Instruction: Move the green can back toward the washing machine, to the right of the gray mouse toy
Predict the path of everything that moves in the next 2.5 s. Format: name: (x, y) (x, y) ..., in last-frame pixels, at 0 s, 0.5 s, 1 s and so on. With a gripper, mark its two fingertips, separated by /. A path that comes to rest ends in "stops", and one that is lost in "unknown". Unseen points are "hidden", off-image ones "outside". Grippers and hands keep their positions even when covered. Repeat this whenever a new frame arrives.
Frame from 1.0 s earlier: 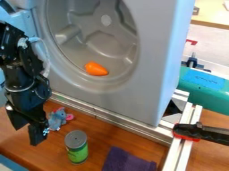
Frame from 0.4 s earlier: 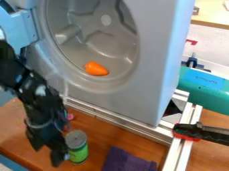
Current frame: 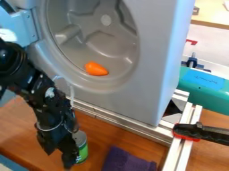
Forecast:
green can: (77, 147) (77, 147) (77, 139) (77, 129) (75, 126) (75, 126)
black robot gripper: (49, 155)/(67, 169) (58, 150)/(78, 161) (61, 139)/(81, 148) (62, 128)/(81, 135) (52, 126)/(72, 134) (35, 130)/(55, 142)

